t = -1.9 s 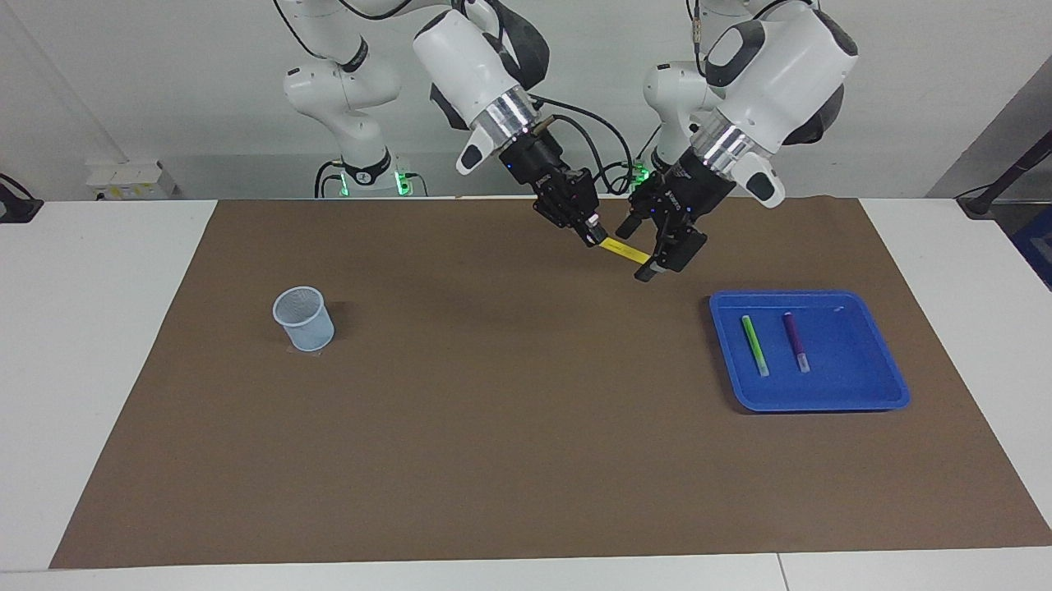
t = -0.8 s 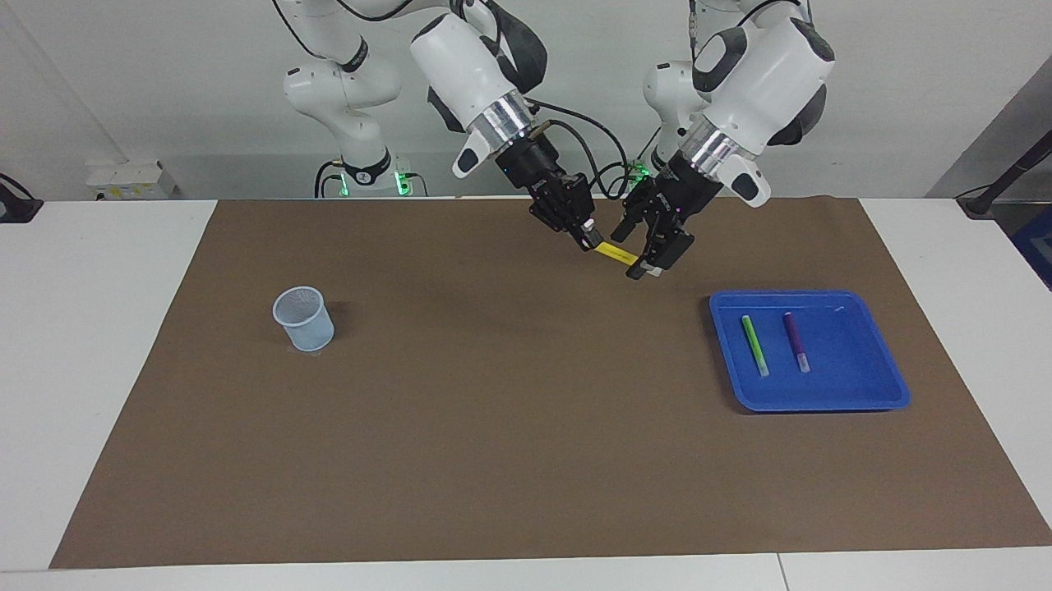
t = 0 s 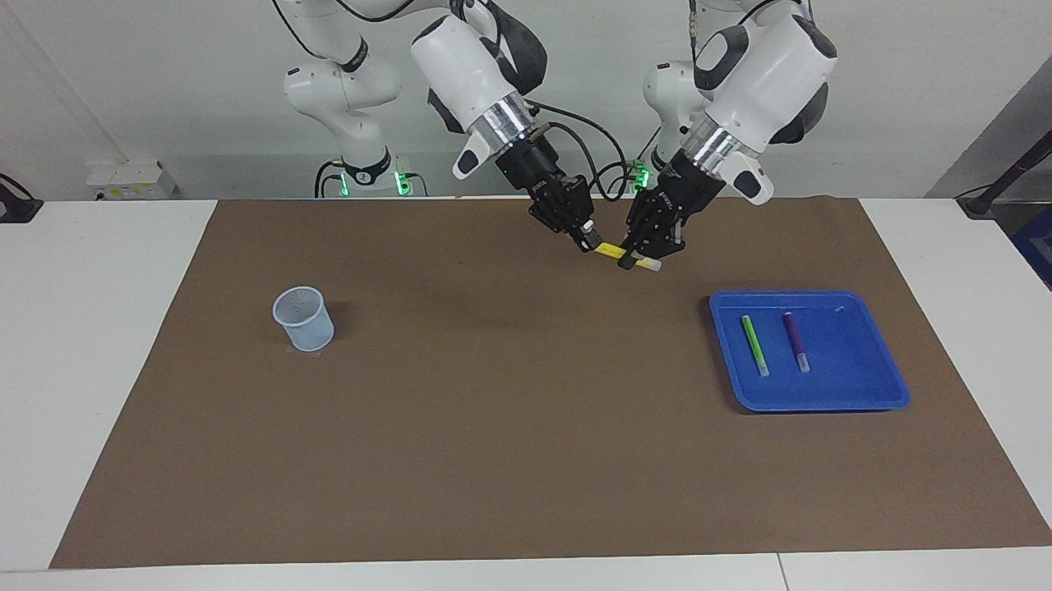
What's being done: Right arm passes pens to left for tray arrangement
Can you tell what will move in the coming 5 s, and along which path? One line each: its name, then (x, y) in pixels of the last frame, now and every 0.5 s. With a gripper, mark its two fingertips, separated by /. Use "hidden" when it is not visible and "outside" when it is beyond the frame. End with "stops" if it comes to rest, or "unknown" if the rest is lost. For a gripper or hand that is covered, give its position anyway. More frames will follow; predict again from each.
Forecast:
yellow pen: (623, 254) (625, 247) (662, 237) (738, 228) (801, 232) (829, 252) (831, 282) (830, 310) (829, 331) (827, 339) (827, 340)
robot's left gripper: (624, 266)/(621, 259) (619, 261)/(618, 255) (649, 249)/(652, 244) (741, 235)/(748, 233) (803, 230)/(812, 230) (827, 257)/(835, 257) (827, 286)/(836, 285) (829, 318)/(837, 318) (828, 338)/(836, 338) (825, 346)/(833, 346) (816, 346)/(850, 345)
robot's right gripper: (591, 249)/(598, 247) (570, 255)/(593, 247) (516, 275)/(552, 269) (454, 294)/(496, 291) (398, 284)/(444, 284) (318, 272)/(369, 270) (307, 247)/(360, 247) (307, 246)/(360, 245) (308, 241)/(361, 240) (320, 228)/(375, 225) (302, 206)/(359, 201)

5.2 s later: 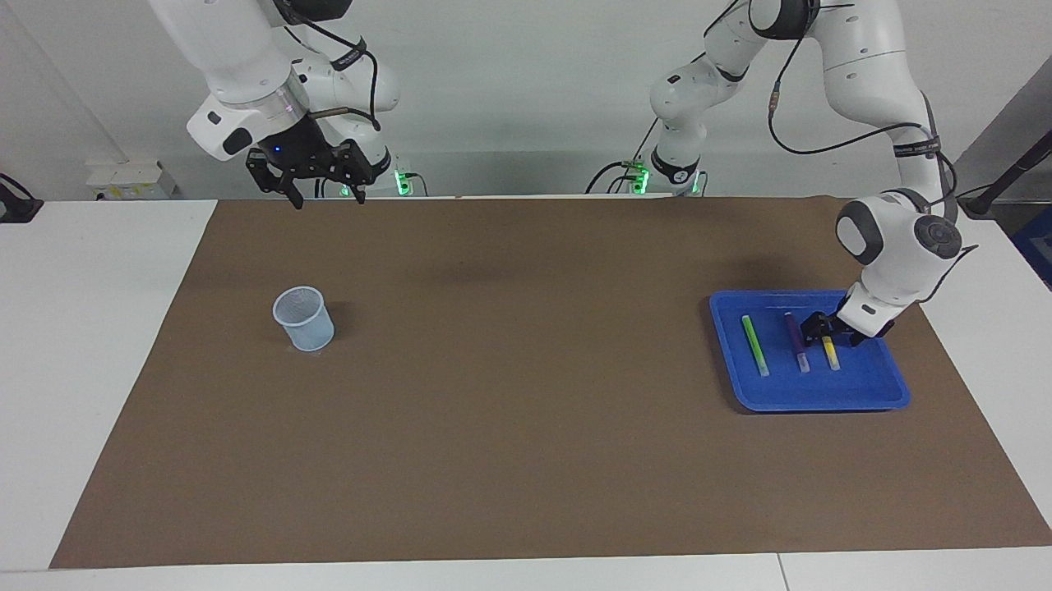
robot's left gripper: (811, 345)/(854, 344) (827, 343)/(872, 342) (843, 325)/(892, 319) (835, 294)/(887, 286) (816, 261)/(869, 254) (809, 231)/(863, 224) (809, 209)/(864, 203) (799, 207)/(853, 201) (788, 214)/(841, 209) stops
robot's right gripper: (303, 204)/(360, 199) (281, 205)/(340, 203) (287, 208)/(347, 207) (280, 210)/(341, 209) (273, 211)/(333, 211) (253, 221)/(312, 223) (244, 224)/(303, 227) stops

